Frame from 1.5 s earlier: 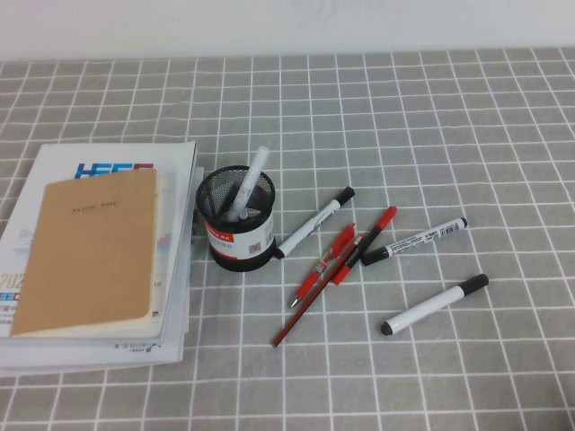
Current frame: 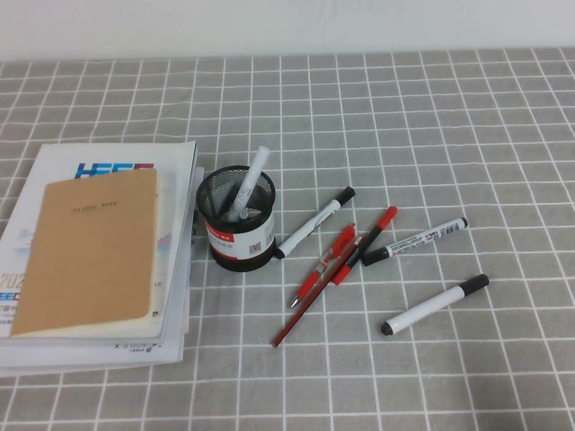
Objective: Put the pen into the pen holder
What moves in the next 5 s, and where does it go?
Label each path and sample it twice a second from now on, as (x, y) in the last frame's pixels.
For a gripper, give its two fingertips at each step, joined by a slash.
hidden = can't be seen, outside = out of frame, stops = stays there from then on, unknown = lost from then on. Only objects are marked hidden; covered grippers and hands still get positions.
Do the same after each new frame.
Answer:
white marker with black cap: (435, 304) (435, 304) (435, 304) (435, 304) (435, 304) (435, 304) (435, 304) (429, 300) (407, 239) (351, 146) (256, 116)
robot's right gripper: outside outside (544, 219)/(544, 219) (473, 263)/(473, 263) (412, 276)/(413, 276) (395, 271)/(429, 272) (413, 272)/(445, 285) (404, 301)/(432, 315) (402, 269)/(412, 273) (339, 149)/(349, 149) (241, 123)/(251, 117)

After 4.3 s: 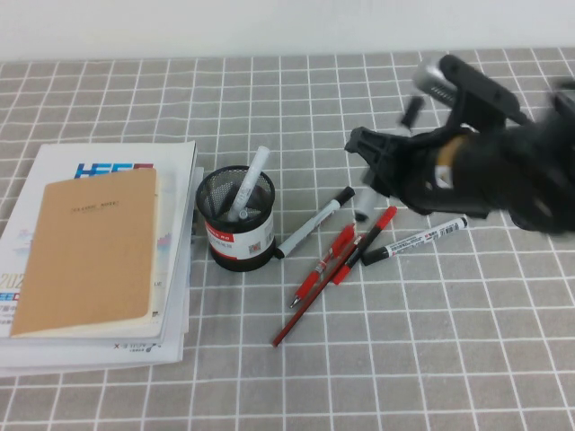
white marker with black cap: (389, 158) (294, 128) (233, 139) (224, 200) (221, 204) stops
robot's right gripper: (372, 177)/(382, 182) (286, 124)/(296, 119) (224, 152)/(233, 147) (218, 161)/(244, 148) (286, 109)/(286, 108) (525, 197)/(525, 197) outside outside outside outside outside

